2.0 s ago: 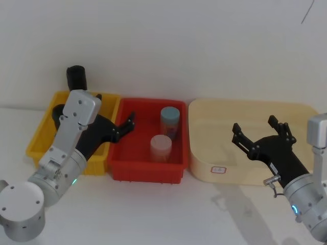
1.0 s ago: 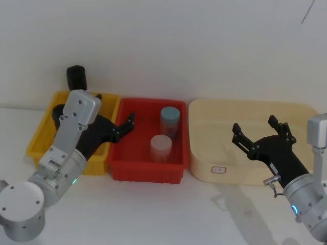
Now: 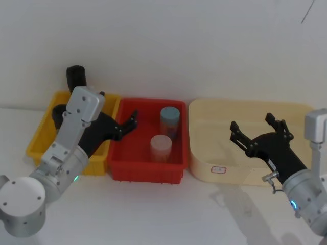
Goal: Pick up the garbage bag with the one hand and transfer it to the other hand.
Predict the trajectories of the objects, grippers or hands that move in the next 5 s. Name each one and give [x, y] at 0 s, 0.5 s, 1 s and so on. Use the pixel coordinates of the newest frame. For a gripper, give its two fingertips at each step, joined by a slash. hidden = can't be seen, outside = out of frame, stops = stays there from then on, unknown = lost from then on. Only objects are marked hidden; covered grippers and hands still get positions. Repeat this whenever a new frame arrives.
robot's left gripper: [106, 92]/[138, 111] [102, 82]/[135, 105] [56, 92]/[92, 114] [25, 118]/[60, 134] [29, 123]/[62, 137] [41, 119]/[72, 129] [52, 116]/[81, 126] [62, 113]/[91, 122] [66, 111]/[95, 120] stops
robot's right gripper: [233, 122]/[267, 114] [217, 103]/[248, 92] [194, 91]/[223, 81] [173, 99]/[200, 90] [165, 107]/[191, 98] [165, 112]/[190, 104] [167, 115]/[191, 106] [168, 115]/[192, 107] [166, 120]/[189, 112] [151, 132]/[174, 122] [145, 137]/[168, 124]

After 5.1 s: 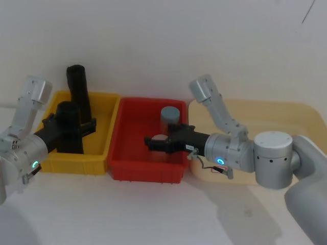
black garbage bag roll: [69, 132] [69, 132] [69, 132] [70, 132] [70, 132] [71, 132] [72, 132] [72, 132] [74, 122] [81, 84] [94, 50]
pink-lidded toothpick jar: [161, 150] [161, 150] [161, 150] [161, 150] [160, 150] [160, 150] [160, 150] [160, 150] [164, 143] [181, 113] [202, 87]
robot's left gripper: [68, 110]/[96, 119] [68, 110]/[96, 119] [68, 110]/[96, 119] [68, 110]/[96, 119] [68, 110]/[96, 119] [71, 111]/[93, 118] [75, 112]/[90, 117] [76, 113]/[89, 117] [76, 107]/[89, 111] [78, 63]/[92, 68] [95, 20]/[109, 24]
robot's right gripper: [144, 138]/[167, 124] [145, 144]/[167, 128] [147, 146]/[168, 131] [146, 150]/[167, 134] [148, 150]/[164, 137] [149, 150]/[163, 138] [149, 150]/[163, 139] [149, 150]/[163, 139] [150, 146]/[164, 135] [159, 115]/[174, 103] [191, 78]/[209, 67]

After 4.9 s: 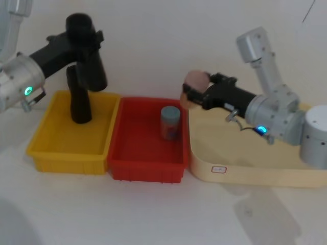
black garbage bag roll: [86, 53] [125, 41] [165, 43] [195, 60] [207, 74] [209, 79] [209, 81] [209, 82] [208, 83] [206, 83] [205, 84]
pink-lidded toothpick jar: [194, 89] [234, 78] [268, 88] [279, 116] [272, 138] [270, 143] stops
robot's left gripper: [89, 26]/[103, 31] [128, 10]/[140, 15] [172, 17]/[183, 22] [207, 39]/[216, 44] [218, 52]/[226, 57] [220, 59]/[228, 63] [219, 61]/[227, 65] stops
robot's right gripper: [185, 83]/[202, 72] [223, 67]/[243, 57] [259, 79]/[281, 71] [270, 104]/[291, 99] [263, 113]/[291, 106] [260, 115]/[290, 107] [251, 115]/[280, 105] [231, 112]/[256, 98] [202, 104]/[224, 86] [187, 97]/[208, 79] [187, 95]/[208, 79]

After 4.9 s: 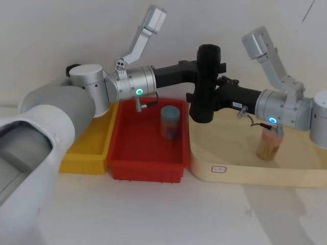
black garbage bag roll: [205, 84] [207, 83] [208, 83] [209, 83] [209, 83] [209, 83] [209, 82] [219, 79] [238, 79] [248, 88] [244, 99]
robot's right gripper: [186, 95]/[207, 78] [190, 100]/[211, 86] [192, 103]/[213, 90] [193, 104]/[213, 91] [195, 102]/[210, 93] [197, 101]/[209, 94] [197, 101]/[209, 94] [203, 99]/[215, 93] [228, 93]/[239, 92] [242, 94]/[253, 93] [237, 94]/[253, 88]

